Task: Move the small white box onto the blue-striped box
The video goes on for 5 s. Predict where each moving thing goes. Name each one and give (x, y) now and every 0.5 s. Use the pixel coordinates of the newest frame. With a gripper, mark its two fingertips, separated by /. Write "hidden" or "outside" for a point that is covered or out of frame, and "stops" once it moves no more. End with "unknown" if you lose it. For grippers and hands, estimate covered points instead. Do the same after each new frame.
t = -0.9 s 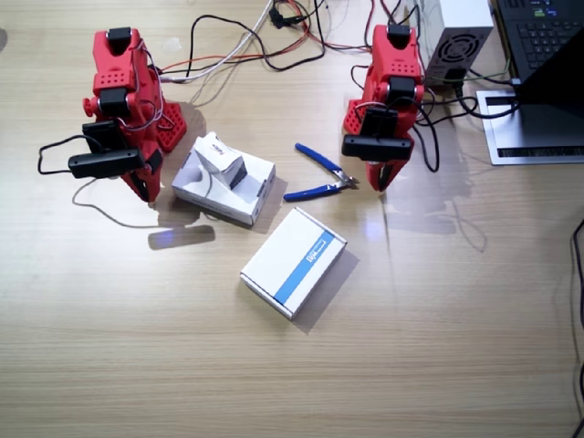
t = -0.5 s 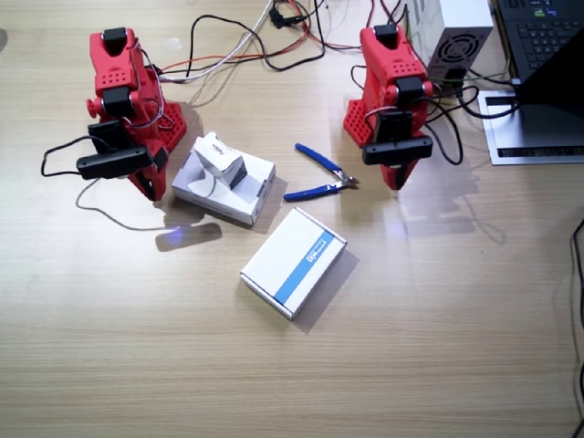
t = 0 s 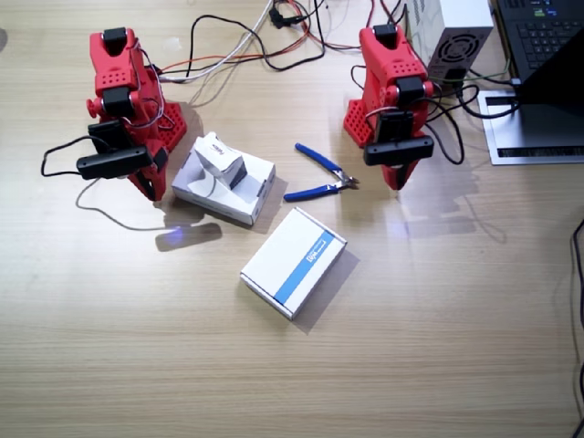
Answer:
small white box: (220, 161) (220, 161) (220, 161) (220, 161) (220, 161) (220, 161) (220, 161) (226, 162) (256, 192) hidden (296, 245)
robot's left gripper: (399, 192)/(399, 192) (361, 156)/(361, 156) (281, 137)/(246, 151) (259, 145)/(225, 158) (240, 158)/(204, 175) (236, 169)/(207, 182) (245, 170)/(215, 183) (235, 168)/(218, 175) (266, 194)/(249, 203) (313, 252)/(298, 267) (335, 225)/(311, 246)

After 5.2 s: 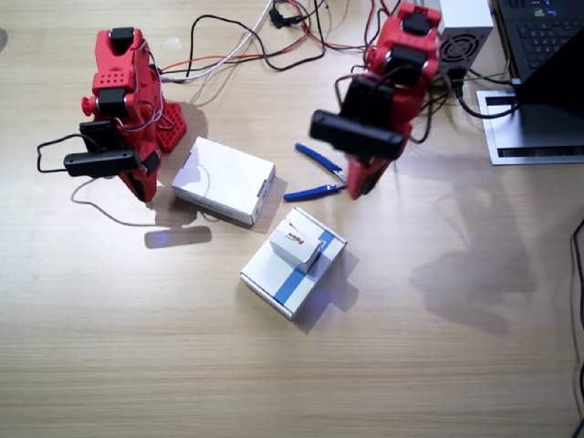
robot's left gripper: (362, 198)/(357, 202) (375, 200)/(375, 200) (395, 195)/(395, 195) stops

